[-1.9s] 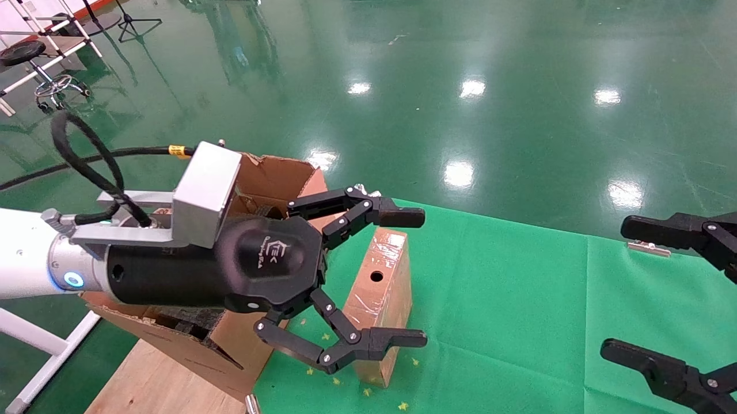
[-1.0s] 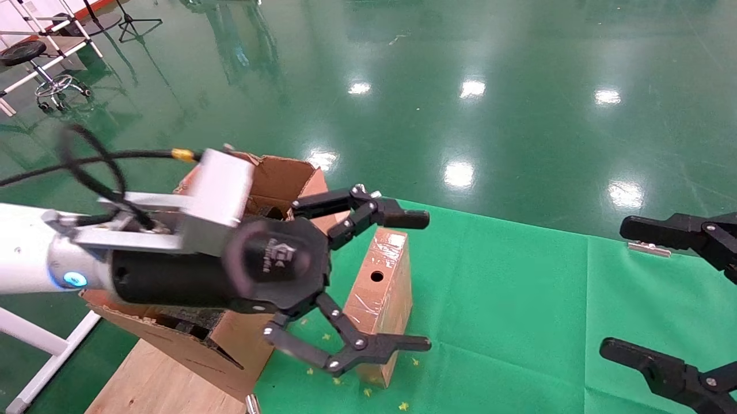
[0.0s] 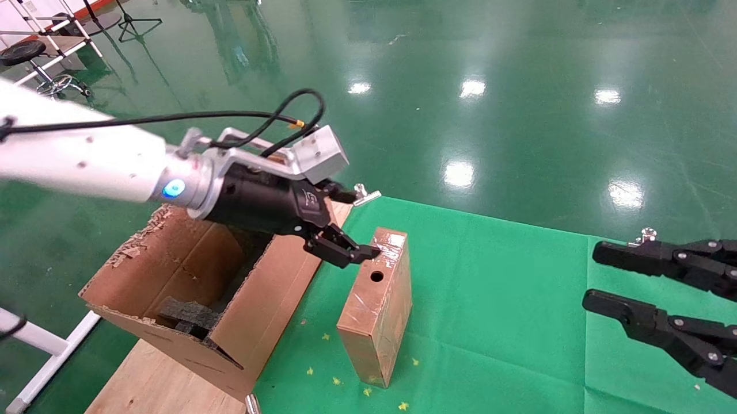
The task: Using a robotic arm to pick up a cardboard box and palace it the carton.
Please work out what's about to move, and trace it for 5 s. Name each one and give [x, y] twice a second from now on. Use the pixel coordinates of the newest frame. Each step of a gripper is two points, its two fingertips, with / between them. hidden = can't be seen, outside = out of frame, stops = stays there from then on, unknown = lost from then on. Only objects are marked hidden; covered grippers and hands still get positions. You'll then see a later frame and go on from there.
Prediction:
small taped cardboard box: [379, 306] [379, 306] [379, 306] [379, 306] [379, 306] [373, 299] [315, 267] [244, 229] [186, 204] [183, 229] [187, 251]
large open carton: [219, 274] [219, 274] [219, 274] [219, 274] [219, 274] [219, 274] [219, 274] [219, 274] [217, 273] [205, 269] [204, 268]
robot's left gripper: [384, 259]/[369, 211] [398, 270]/[369, 235] [409, 295]/[375, 260] [405, 299]/[372, 265] [405, 298]/[376, 267] [400, 268]/[383, 249] [345, 114]/[336, 105] [217, 96]/[209, 88] [188, 183]/[180, 177] [179, 210]/[172, 204] [186, 230]/[179, 225]
robot's right gripper: [708, 341]/[717, 283] [703, 317]/[706, 301] [703, 311]/[704, 306] [703, 311]/[705, 305] [704, 321]/[707, 297] [712, 348]/[721, 278] [730, 377]/outside outside stops

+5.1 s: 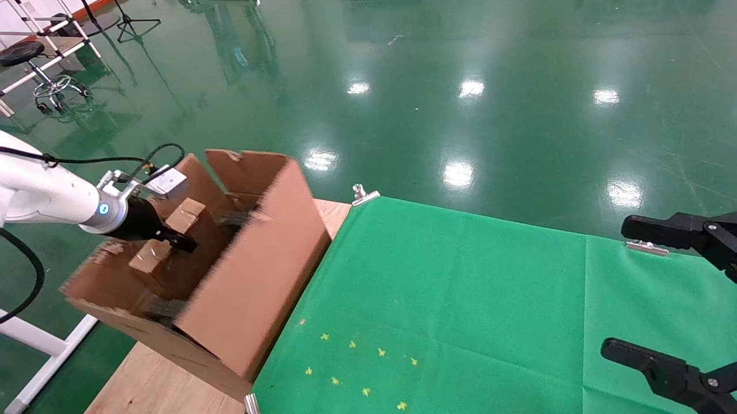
small taped cardboard box: [190, 255] [199, 271] [201, 275] [207, 269] [221, 282] [229, 292] stops
robot's left gripper: [188, 235]/[182, 230] [197, 257]/[190, 252] [200, 257]/[193, 254] [202, 259]/[191, 253] [214, 248]/[192, 236] [235, 203]/[208, 187] [252, 196]/[225, 177] [303, 193]/[280, 168] [352, 204]/[334, 168] [396, 245]/[384, 185] [420, 332]/[421, 230]

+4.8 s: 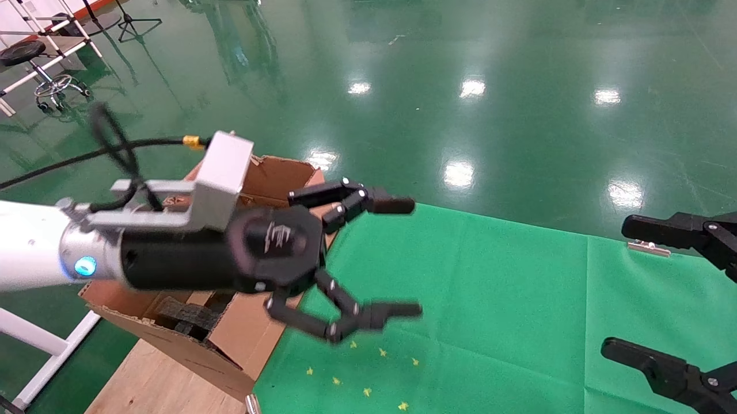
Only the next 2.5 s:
robot's left gripper: [415, 298]/[411, 212] [421, 344]/[423, 235] [420, 332]/[421, 229] stops

